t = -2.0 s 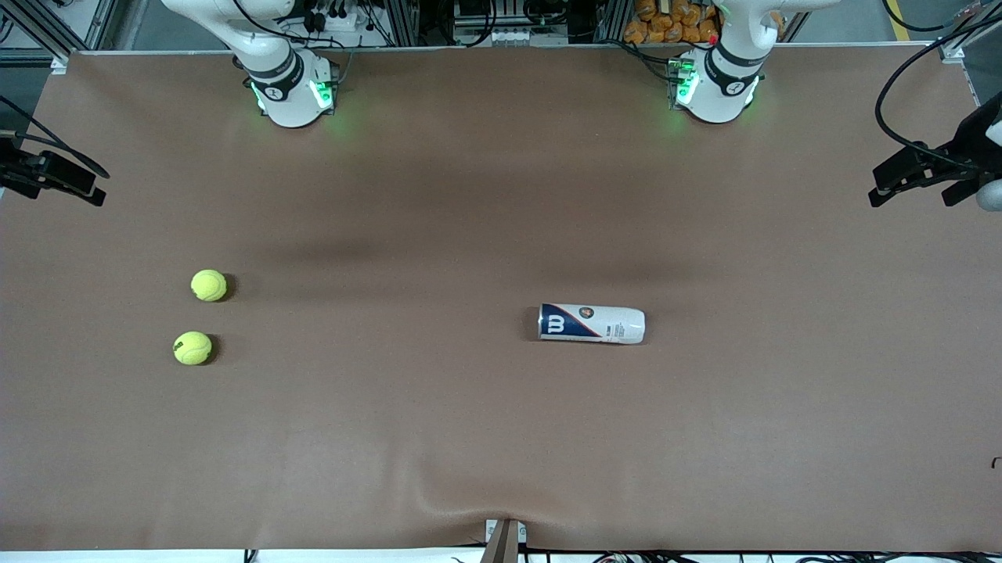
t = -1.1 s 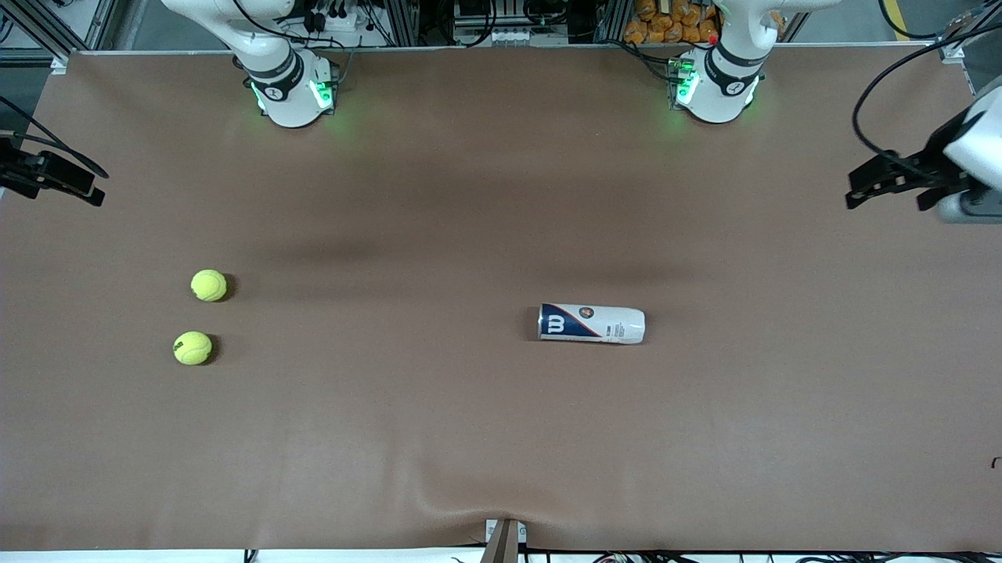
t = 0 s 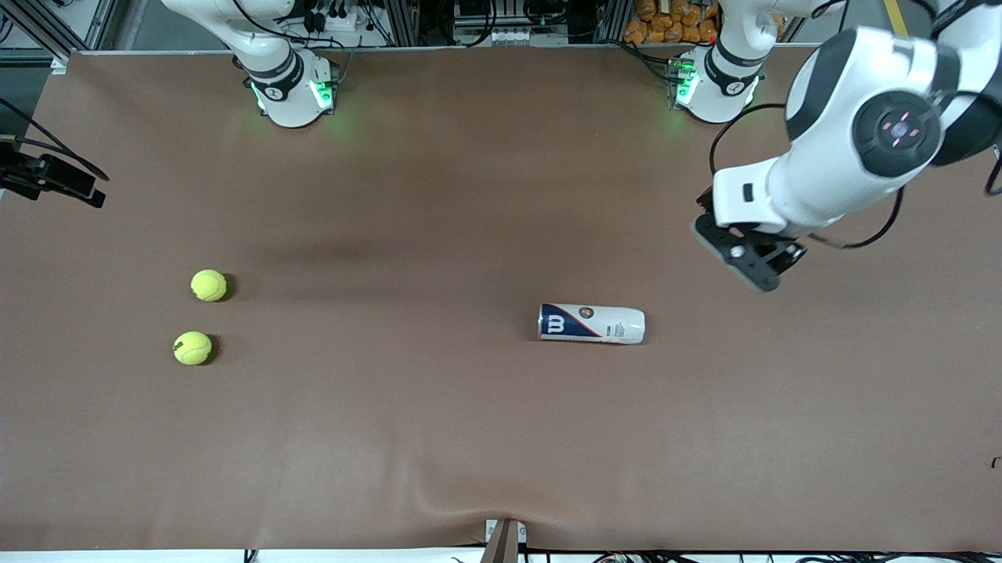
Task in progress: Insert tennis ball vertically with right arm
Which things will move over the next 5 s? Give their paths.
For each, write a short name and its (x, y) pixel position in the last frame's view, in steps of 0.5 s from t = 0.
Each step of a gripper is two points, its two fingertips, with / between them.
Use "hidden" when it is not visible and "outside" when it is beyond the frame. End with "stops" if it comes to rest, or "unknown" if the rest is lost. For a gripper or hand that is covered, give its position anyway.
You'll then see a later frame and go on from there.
white and blue tennis ball can: (592, 324) (592, 324) (592, 324) (592, 324) (592, 324) (591, 326) (590, 327) (590, 328) (579, 333) (532, 331) (506, 332)
robot's left gripper: (705, 223)/(748, 262) (682, 263)/(701, 312) (635, 282)/(642, 331) (614, 294)/(617, 340) (606, 305)/(606, 348) (598, 307)/(597, 348) (592, 305)/(590, 344) (594, 316)/(591, 343) (581, 324)/(579, 349) (530, 318)/(533, 344) (503, 323)/(506, 352)
robot's right gripper: (41, 195)/(100, 202) (43, 197)/(102, 204) (48, 204)/(106, 211) (48, 212)/(105, 220) (52, 218)/(109, 225) (55, 222)/(113, 228) (43, 209)/(102, 216) stops

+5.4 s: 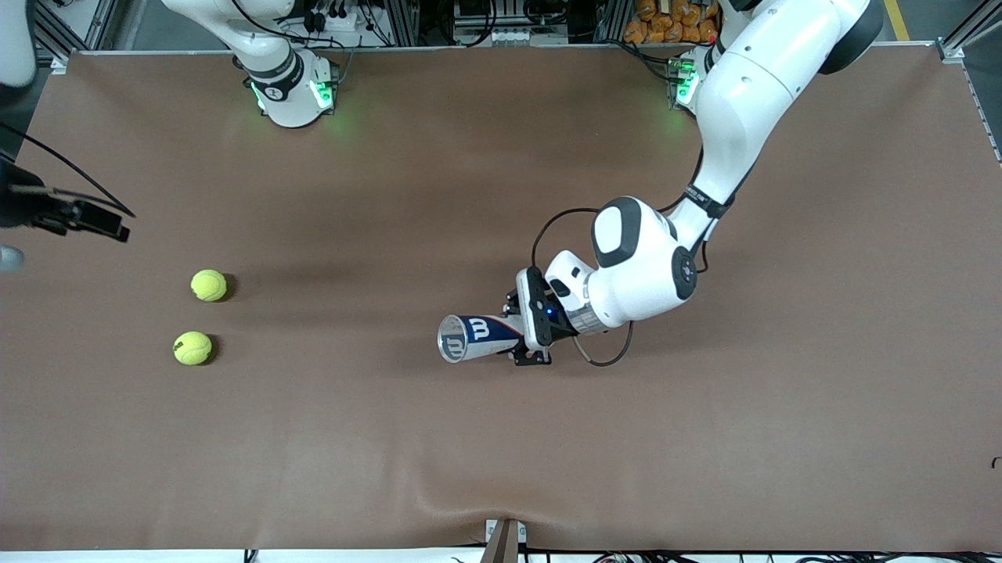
white and blue tennis ball can: (490, 335) (467, 326) (444, 306) (424, 281) (418, 272) stops
yellow tennis ball: (193, 347) (193, 347) (193, 347) (193, 347) (191, 347) (190, 348) (162, 320) (195, 284) (294, 253) (363, 244) (388, 246)
robot's left gripper: (494, 322)/(499, 352) (470, 313)/(474, 344) (445, 296)/(448, 326) (412, 269)/(414, 296) stops
robot's right gripper: (69, 230)/(125, 236) (109, 315)/(159, 320) (159, 361)/(202, 362) (161, 353)/(202, 352) (170, 347)/(211, 346) (178, 347)/(207, 347) (144, 332)/(174, 333) (157, 276)/(186, 275) (299, 240)/(332, 245) (379, 226)/(411, 237) (405, 230)/(435, 243)

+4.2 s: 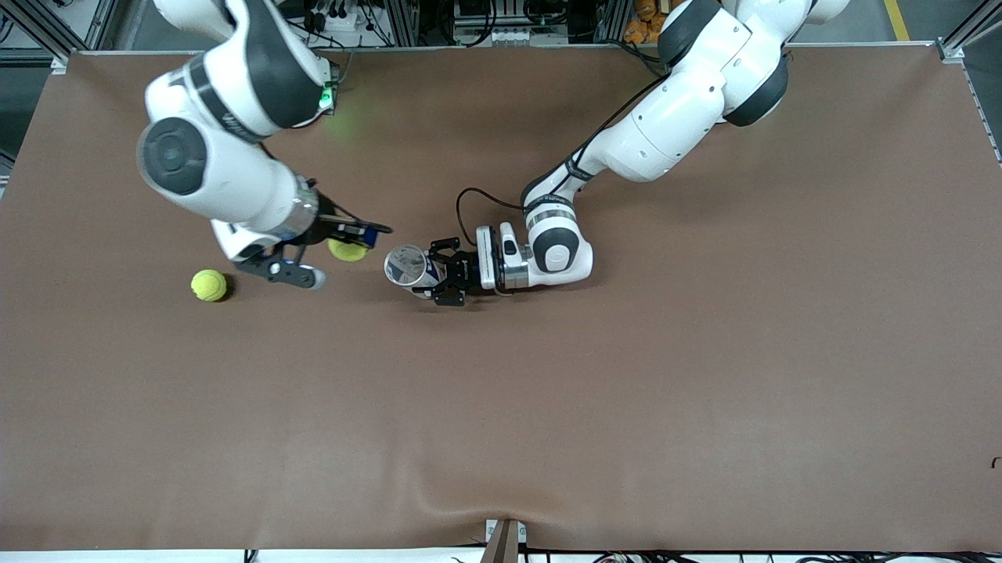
yellow tennis ball: (349, 242) (374, 245) (400, 248) (407, 254) (404, 261) (405, 266) stops
robot's right gripper: (337, 233)/(371, 241) (399, 227)/(430, 240) (403, 231)/(433, 245) (387, 247)/(416, 263) (390, 249)/(419, 264) (386, 245)/(427, 268) (342, 252)/(384, 275) (222, 264)/(265, 282) (168, 274)/(208, 283) (189, 272)/(226, 279) (192, 278)/(230, 285)

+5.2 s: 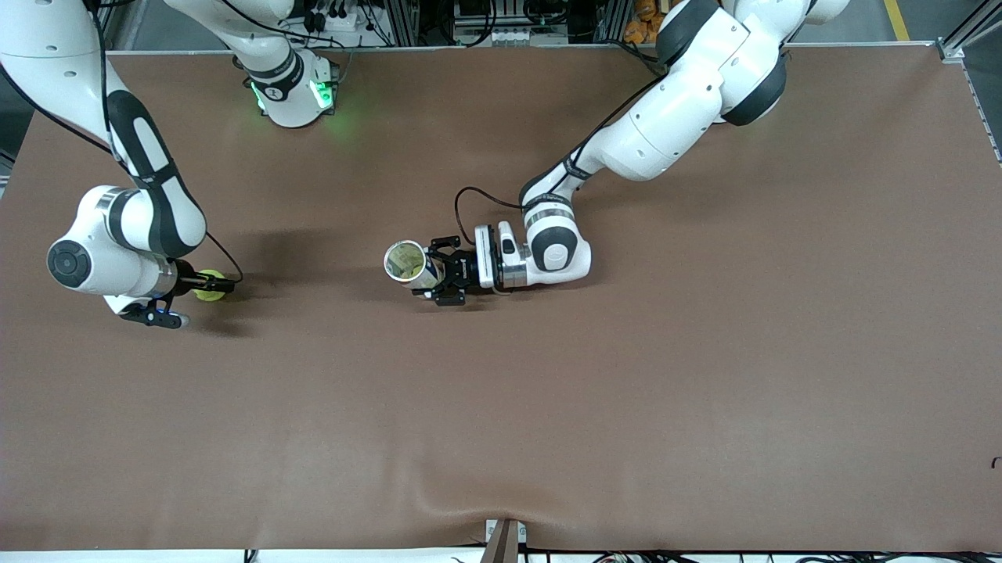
yellow tennis ball: (208, 285) (222, 286) (237, 287) (326, 273) (379, 266) (394, 265) (404, 264) (411, 262) stops
robot's right gripper: (194, 279)/(229, 285) (187, 281)/(215, 286) (211, 280)/(243, 289) (310, 261)/(341, 275) (376, 249)/(405, 267) (388, 250)/(416, 267) (390, 243)/(430, 266) (363, 252)/(405, 276) (278, 262)/(325, 277) (169, 273)/(216, 277) (103, 227)/(159, 227)

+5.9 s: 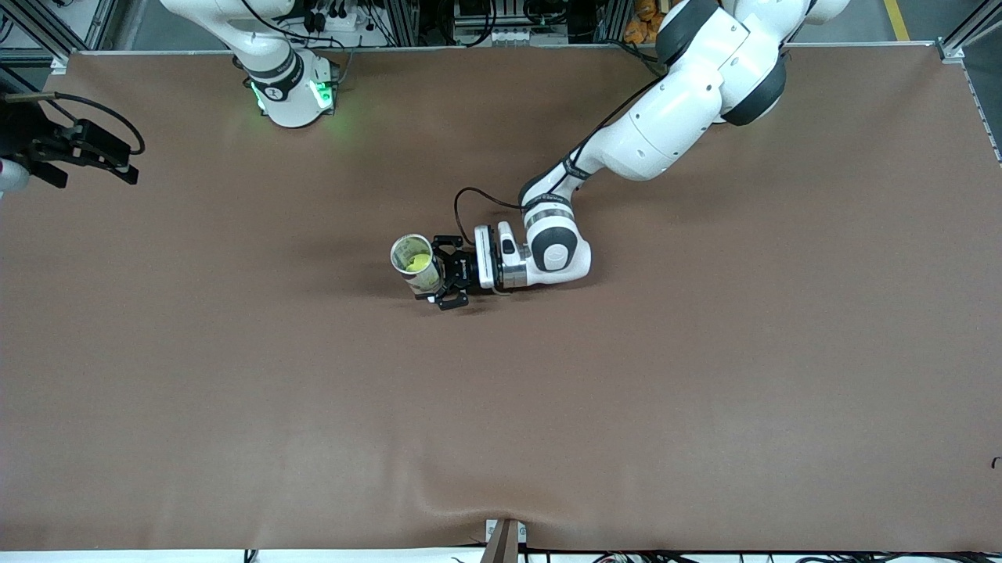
robot's left gripper: (412, 256)/(415, 296) (412, 256)/(415, 296) (414, 257)/(417, 297) (416, 255)/(419, 296) (421, 252)/(425, 292) (434, 252)/(438, 293) (459, 254)/(463, 295) (500, 252)/(501, 293) (576, 264)/(572, 304) (647, 269)/(640, 310) (699, 268)/(696, 312)
robot's right gripper: (69, 182)/(135, 178) (70, 181)/(136, 177) (55, 176)/(119, 174) (53, 171)/(116, 170) (33, 166)/(98, 167) (37, 166)/(102, 167) (37, 170)/(102, 170) stops

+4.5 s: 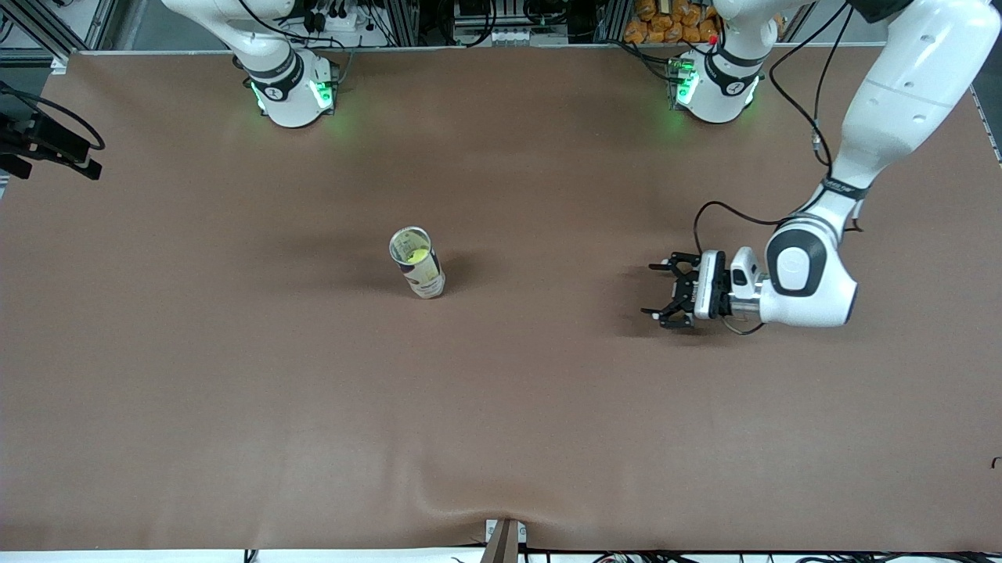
robot's left gripper: (652, 269)/(645, 310) (704, 268)/(701, 312) (722, 275)/(728, 319) (754, 286)/(771, 330) (779, 273)/(820, 309) (813, 230)/(870, 244) (860, 143)/(924, 149) (883, 175)/(951, 175) (886, 198)/(954, 194) (866, 213)/(930, 212) (871, 209)/(935, 206)

